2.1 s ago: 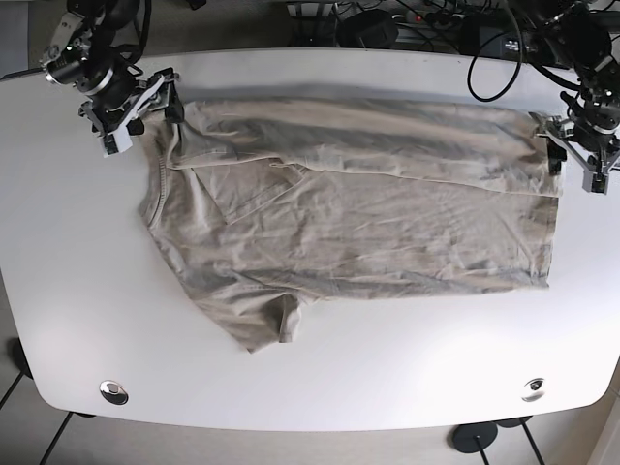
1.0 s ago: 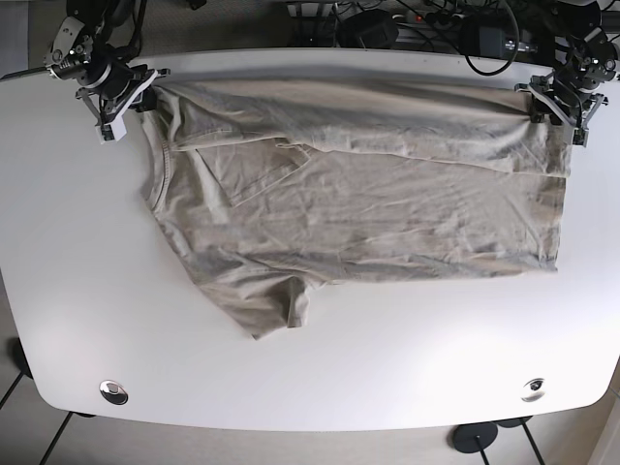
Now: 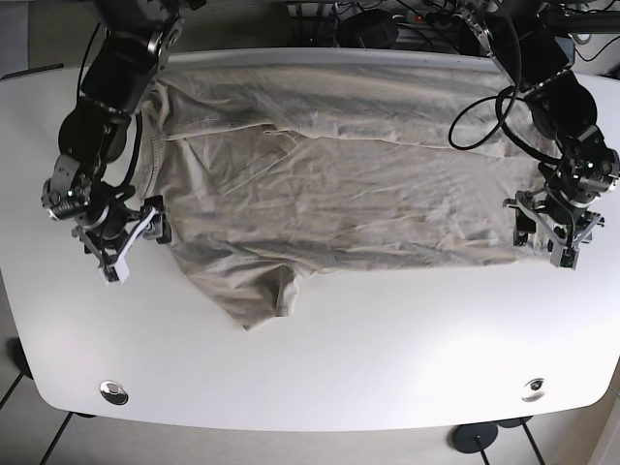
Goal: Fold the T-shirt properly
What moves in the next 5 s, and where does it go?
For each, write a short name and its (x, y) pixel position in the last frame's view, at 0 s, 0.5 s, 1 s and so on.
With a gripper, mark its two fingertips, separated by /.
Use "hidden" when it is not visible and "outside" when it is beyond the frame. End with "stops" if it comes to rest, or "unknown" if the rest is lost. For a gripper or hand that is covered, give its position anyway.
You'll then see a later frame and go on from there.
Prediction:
beige T-shirt: (339, 178) (339, 178) (339, 178) (339, 178) (338, 180) (338, 177) (339, 161) (335, 154) (334, 152) (331, 149) (329, 146)
robot's left gripper: (551, 256)/(521, 250) (547, 268)/(518, 263) (561, 249)/(537, 253) (555, 247)/(535, 250) (526, 261)/(525, 261) (536, 278)/(534, 278) (548, 229)/(547, 229) (556, 189)/(532, 186) (533, 203)/(509, 196) (519, 187)/(497, 182) (521, 187)/(499, 182)
robot's right gripper: (167, 240)/(129, 246) (209, 268)/(178, 269) (201, 261)/(198, 261) (201, 261)/(198, 262) (203, 263)/(200, 263) (166, 278)/(163, 279) (147, 199)/(144, 200) (176, 158)/(128, 168) (218, 223)/(177, 227) (200, 215)/(198, 215) (154, 159)/(152, 159)

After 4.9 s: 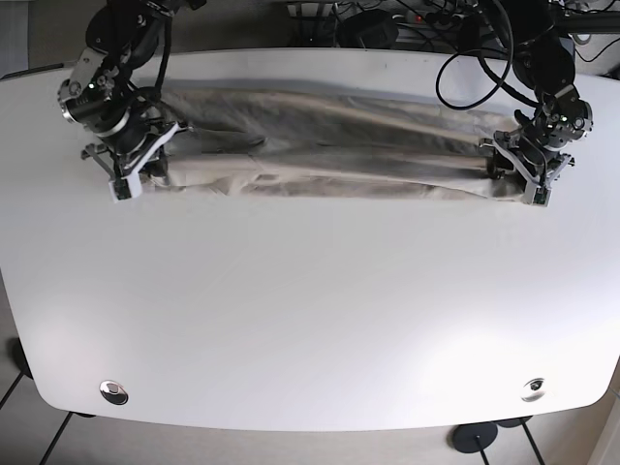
beige T-shirt: (329, 146) (328, 146) (327, 150) (324, 162) (312, 181) (305, 191) (286, 190) (256, 191) (253, 191) stops
robot's left gripper: (519, 186)/(497, 182) (520, 187)/(498, 182) (530, 197)/(506, 192) (512, 195)/(491, 193) (553, 228)/(518, 227) (506, 211)/(493, 212) (411, 220)/(408, 219) (315, 221)/(312, 219) (271, 220)/(251, 201) (375, 235)/(361, 228) (379, 207)/(376, 206)
robot's right gripper: (161, 174)/(160, 175) (137, 124)/(128, 124) (195, 161)/(150, 169) (166, 169)/(164, 169) (152, 189)/(149, 189) (152, 188)/(149, 189) (156, 189)/(153, 189) (156, 189)/(153, 189) (157, 189)/(155, 189) (127, 211)/(95, 207) (125, 196)/(97, 182)

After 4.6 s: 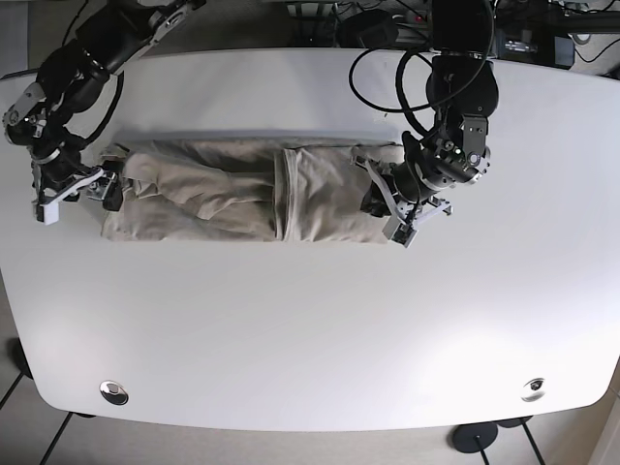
beige T-shirt: (253, 191) (249, 190) (246, 189) (271, 206) (299, 208) (303, 206) (305, 206) (306, 206) (307, 206) (308, 206) (314, 204)
robot's left gripper: (375, 222)/(371, 219) (379, 207)/(376, 205) (377, 207)/(374, 205) (365, 207)/(362, 206) (361, 207)/(358, 206) (368, 216)/(365, 214) (514, 231)/(510, 231) (518, 219)/(515, 219) (521, 230)/(518, 230) (502, 221)/(499, 221) (503, 221)/(500, 221)
robot's right gripper: (116, 207)/(78, 197) (142, 200)/(114, 187) (143, 191)/(138, 190) (211, 210)/(204, 213) (305, 227)/(299, 229) (346, 234)/(307, 247) (305, 242)/(266, 249) (347, 183)/(310, 195) (342, 196)/(303, 210) (341, 164)/(303, 196) (324, 171)/(320, 174)

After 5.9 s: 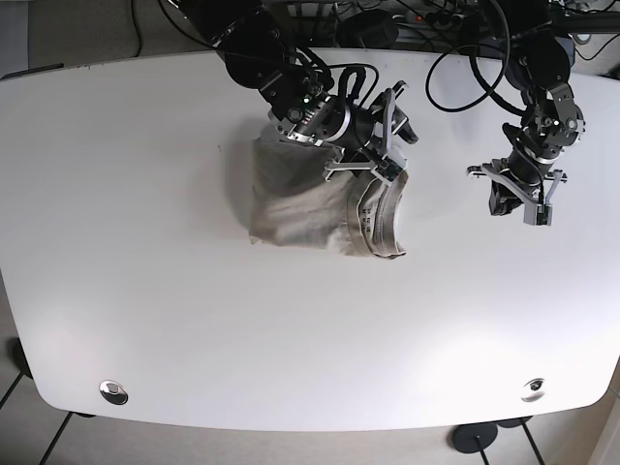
beige T-shirt: (326, 199) (326, 199) (327, 200) (331, 204) (341, 210) (350, 216) (402, 214) (481, 208) (554, 199) (595, 178) (618, 165)
robot's left gripper: (504, 221)/(500, 221) (422, 240)/(418, 239) (388, 209)/(385, 208) (386, 214)/(383, 212) (405, 239)/(402, 238) (419, 311)/(400, 305) (372, 276)/(350, 273) (383, 241)/(364, 234) (568, 192)/(553, 187) (615, 220)/(599, 212) (485, 250)/(466, 237)
robot's right gripper: (409, 145)/(391, 164) (300, 239)/(285, 243) (265, 225)/(261, 226) (250, 269)/(246, 269) (249, 217)/(245, 218) (313, 164)/(310, 166) (258, 205)/(254, 207) (208, 220)/(204, 221) (214, 226)/(210, 227) (214, 211)/(210, 212) (196, 208)/(192, 208)

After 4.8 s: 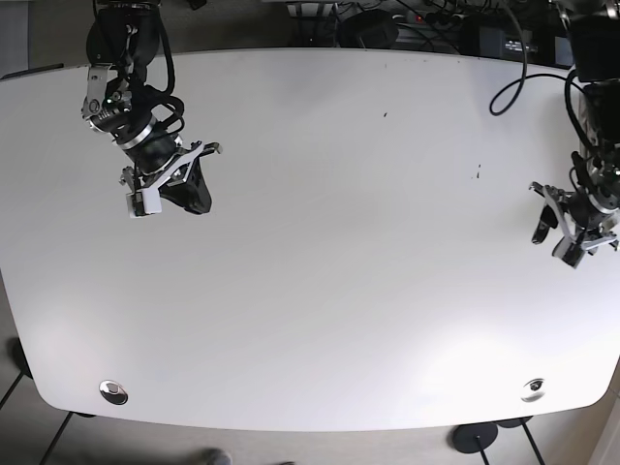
green polo shirt: hidden hidden (306, 294) (308, 287) (308, 287) (302, 264) (278, 236) (275, 226) (275, 227) (272, 229) (268, 230)
robot's left gripper: (551, 250)/(534, 238) (419, 223)/(400, 210) (403, 215)/(377, 208) (467, 177)/(444, 177) (498, 162)/(476, 165) (494, 159)/(472, 161) (484, 172)/(462, 173) (484, 181)/(461, 183) (480, 180)/(458, 181) (480, 175)/(459, 176) (475, 196)/(454, 196)
robot's right gripper: (202, 211)/(199, 212) (197, 208)/(193, 209) (186, 194)/(182, 195) (268, 214)/(242, 229) (364, 225)/(331, 261) (335, 189)/(332, 192) (263, 135)/(250, 145) (328, 115)/(293, 141) (337, 124)/(303, 140) (305, 151)/(303, 151) (211, 167)/(209, 168)

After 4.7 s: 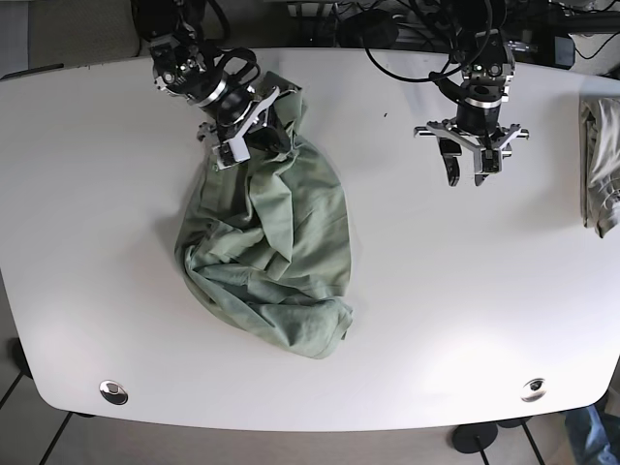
beige T-shirt: (618, 165) (618, 165) (618, 219) (618, 383) hidden hidden hidden hidden hidden hidden hidden
green polo shirt: (269, 231) (266, 230) (265, 228) (265, 228) (256, 219) (248, 212) (254, 208) (290, 188) (338, 151) stops
robot's left gripper: (482, 186)/(460, 186) (466, 202)/(445, 201) (467, 216)/(446, 215) (463, 238)/(442, 237) (393, 306)/(373, 303) (350, 339)/(313, 331) (361, 320)/(356, 319) (446, 278)/(445, 278) (532, 197)/(525, 198) (535, 263)/(513, 262) (505, 260)/(491, 261)
robot's right gripper: (280, 154)/(278, 154) (208, 167)/(206, 167) (261, 147)/(230, 154) (246, 168)/(243, 169) (147, 158)/(145, 158) (146, 156)/(144, 156) (146, 157)/(144, 156) (145, 163)/(143, 162) (178, 194)/(176, 194) stops

